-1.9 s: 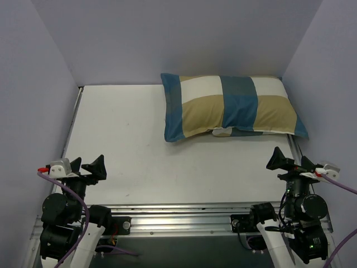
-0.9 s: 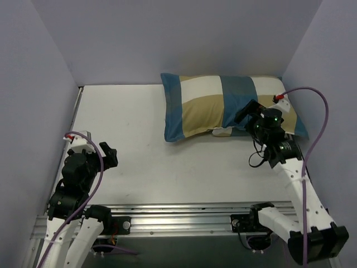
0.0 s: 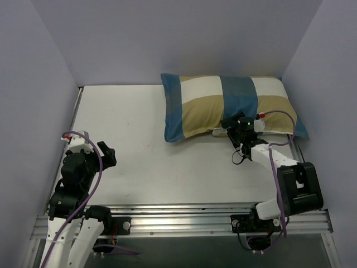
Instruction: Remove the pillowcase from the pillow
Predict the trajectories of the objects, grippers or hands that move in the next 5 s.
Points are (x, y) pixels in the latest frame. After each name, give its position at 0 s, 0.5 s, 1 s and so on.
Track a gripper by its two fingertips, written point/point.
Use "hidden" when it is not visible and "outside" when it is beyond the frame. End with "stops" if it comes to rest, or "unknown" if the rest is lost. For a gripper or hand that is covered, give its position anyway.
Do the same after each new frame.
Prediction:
blue, tan and white checked pillowcase: (229, 107) (228, 105) (220, 126) (219, 145) (220, 144) (201, 144) (185, 143) (185, 141) (207, 124) (184, 137) (180, 150)
robot's left gripper: (94, 154)/(114, 149) (94, 154)/(114, 149) (97, 154)/(117, 150) (116, 130)/(134, 128) (167, 119)/(183, 122) (160, 165)/(176, 166) (147, 141)/(166, 141) (150, 139)/(168, 137) (166, 136)/(183, 135) (146, 145)/(163, 141) (128, 144)/(147, 141)
robot's right gripper: (221, 121)/(228, 134) (217, 125)/(217, 125) (206, 146)/(206, 146) (224, 165)/(224, 165) (221, 159)/(221, 159) (218, 146)/(219, 146) (225, 124)/(238, 133) (202, 123)/(212, 130) (203, 97)/(203, 97) (164, 129)/(169, 127) (185, 121)/(202, 121)

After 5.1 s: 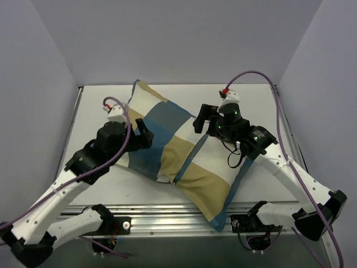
blue, tan and white checked pillowcase: (181, 152) (171, 151) (158, 157) (158, 156) (159, 155) (159, 155) (158, 158) (158, 160) stops
robot's left gripper: (133, 137)/(153, 134) (142, 135)/(160, 131) (130, 153)/(147, 148) (161, 126)/(181, 128) (169, 128)/(189, 132) (155, 131)/(174, 133) (144, 140)/(159, 139) (145, 148)/(158, 146) (147, 149)/(159, 145) (147, 150)/(159, 146) (150, 151)/(161, 145)
robot's right gripper: (194, 123)/(212, 125) (209, 141)/(224, 145) (188, 124)/(204, 124) (198, 128)/(214, 131) (198, 130)/(214, 133) (199, 133)/(214, 135) (198, 134)/(213, 136) (183, 134)/(201, 131) (171, 139)/(190, 134) (169, 142)/(186, 137) (208, 132)/(220, 134)

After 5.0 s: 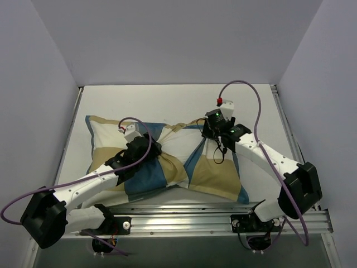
blue, tan and white checked pillowcase: (160, 161) (161, 162) (155, 164) (155, 164) (154, 164) (153, 165) (154, 165) (159, 164) (156, 165) (154, 169) (153, 167)
white pillow: (162, 159) (163, 159) (157, 162) (157, 162) (156, 163) (156, 164) (155, 164) (160, 162) (158, 164) (155, 167) (154, 166)
robot's left gripper: (149, 150)/(160, 145) (150, 150)/(163, 145) (167, 122)/(184, 130) (177, 136)/(190, 148) (179, 139)/(190, 150) (184, 148)/(184, 148) (182, 148)/(182, 148) (177, 151)/(177, 151) (169, 158)/(169, 158) (166, 162)/(166, 162) (172, 140)/(186, 150)
robot's right gripper: (207, 131)/(219, 133) (205, 134)/(206, 134) (195, 136)/(195, 136) (193, 136)/(194, 136) (193, 137)/(193, 137) (192, 135)/(194, 135) (192, 132)/(195, 132) (201, 127)/(201, 127) (200, 129)/(200, 129) (198, 138)/(198, 138) (193, 136)/(193, 136)

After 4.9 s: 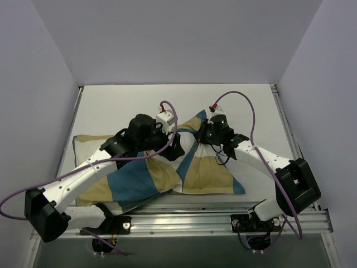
blue, tan and white checked pillowcase: (153, 167) (152, 167) (152, 167) (151, 168) (150, 169) (150, 167) (150, 167) (146, 172) (143, 172) (143, 165) (143, 162)
white pillow: (155, 166) (154, 164) (153, 164) (152, 165) (151, 166) (152, 166) (151, 166) (145, 169) (143, 167) (144, 160) (143, 156)
robot's left gripper: (171, 142)/(185, 153) (183, 132)/(196, 139) (183, 139)/(194, 143) (191, 143)/(191, 143) (187, 145)/(188, 145) (181, 150)/(181, 150) (172, 154)/(173, 154) (166, 158)/(166, 158) (164, 161)/(165, 161) (172, 130)/(173, 130) (173, 130)/(173, 130)
robot's right gripper: (193, 136)/(193, 136) (194, 135)/(194, 135) (194, 134)/(194, 134) (193, 133)/(194, 133) (189, 129)/(190, 129) (194, 128)/(194, 128) (192, 129)/(192, 129) (195, 132)/(195, 132) (230, 124)/(230, 124) (195, 122)/(203, 124) (179, 136)/(187, 136)

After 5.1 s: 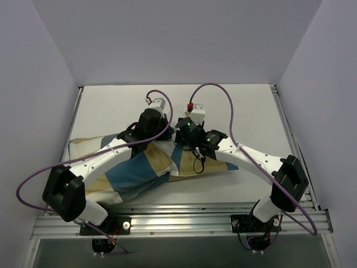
blue, tan and white checked pillowcase: (143, 162) (142, 162) (137, 161) (143, 158) (144, 156) (143, 156) (140, 157) (132, 158) (120, 160) (116, 161) (116, 161)
white pillow: (143, 156) (142, 155) (137, 152) (144, 150) (145, 150) (145, 150) (141, 150) (133, 151) (121, 154) (118, 155) (118, 155)
robot's left gripper: (173, 130)/(173, 130) (167, 130)/(167, 130) (158, 130)/(159, 130) (170, 120)/(184, 133) (180, 128)/(194, 141) (189, 138)/(190, 139) (176, 135)/(176, 135) (153, 130)/(153, 130) (152, 130)/(153, 130) (155, 131)/(156, 131) (155, 132)/(155, 132)
robot's right gripper: (178, 135)/(186, 136) (189, 138)/(189, 138) (191, 141)/(191, 141) (196, 138)/(196, 138) (196, 138)/(196, 138) (196, 139)/(196, 139) (197, 140)/(197, 140) (215, 147)/(215, 147) (199, 140)/(200, 140) (167, 141)/(174, 140) (164, 140)/(170, 140)

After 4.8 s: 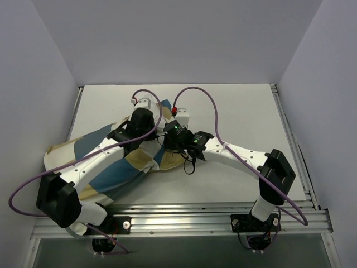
blue, tan and white checked pillowcase: (116, 161) (115, 161) (116, 161) (117, 160) (125, 159) (133, 159) (136, 160) (143, 157) (158, 151) (168, 148) (169, 148)
white pillow: (118, 155) (117, 156) (119, 154) (122, 152) (128, 149) (139, 149) (145, 151) (150, 147) (162, 142) (170, 140) (171, 141)
robot's left gripper: (155, 131)/(156, 131) (155, 132)/(155, 132) (155, 136)/(155, 136) (154, 139)/(155, 139) (142, 140)/(143, 140) (154, 135)/(155, 135) (152, 124)/(171, 123) (129, 154)/(147, 147) (156, 124)/(174, 122) (133, 145)/(152, 140) (150, 130)/(170, 132)
robot's right gripper: (164, 142)/(171, 142) (163, 140)/(170, 140) (172, 144)/(172, 144) (181, 143)/(181, 143) (189, 146)/(189, 146) (194, 145)/(200, 146) (203, 126)/(220, 127) (182, 150)/(182, 150) (160, 189)/(169, 179) (193, 140)/(208, 138) (184, 140)/(197, 137)

